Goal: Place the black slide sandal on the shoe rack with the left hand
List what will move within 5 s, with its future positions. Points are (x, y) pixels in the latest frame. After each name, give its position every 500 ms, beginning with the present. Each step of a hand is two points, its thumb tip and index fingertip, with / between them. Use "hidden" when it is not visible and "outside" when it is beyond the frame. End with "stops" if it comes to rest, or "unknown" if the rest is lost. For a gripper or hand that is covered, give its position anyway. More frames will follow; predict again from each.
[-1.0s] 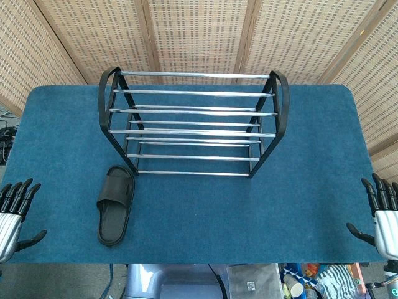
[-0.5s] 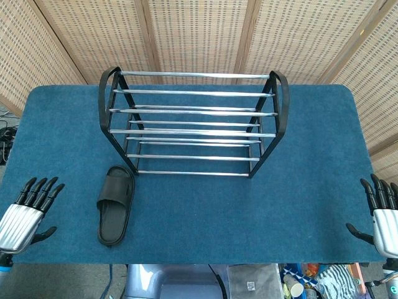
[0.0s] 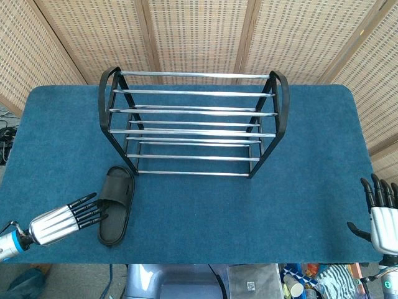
black slide sandal: (116, 206) (116, 206) (113, 204) (114, 204) (113, 204) (120, 203) (128, 215) (146, 222) (163, 199) (169, 179) (170, 165)
black and chrome shoe rack: (193, 122) (193, 122) (193, 122) (193, 122) (193, 122) (197, 121) (203, 121) stops
left hand: (86, 223)/(108, 216) (113, 229)/(134, 233) (119, 228)/(140, 232) (119, 226)/(135, 230) (120, 226)/(130, 229) (127, 221)/(132, 232) (133, 233)/(138, 249) (146, 239)/(150, 258) (164, 217)/(166, 235) (171, 194)/(174, 211) (174, 178)/(178, 196)
right hand: (348, 222)/(361, 178) (349, 222)/(364, 178) (356, 221)/(372, 177) (356, 221)/(373, 177) (356, 221)/(373, 177) (355, 222)/(372, 178) (355, 222)/(372, 178) (355, 222)/(373, 178) (356, 222)/(374, 178) (359, 220)/(377, 176) (360, 218)/(379, 175)

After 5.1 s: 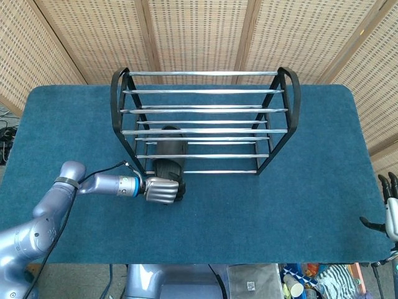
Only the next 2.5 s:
left hand: (174, 176)/(179, 194) (173, 171)/(178, 190) (179, 174)/(190, 188) (167, 191)/(179, 203) (138, 218)/(157, 219) (93, 218)/(114, 205)
right hand: (360, 217)/(379, 175) (361, 217)/(381, 176) (363, 218)/(381, 176) (360, 220)/(379, 177) (356, 223)/(374, 179) (353, 226)/(370, 180)

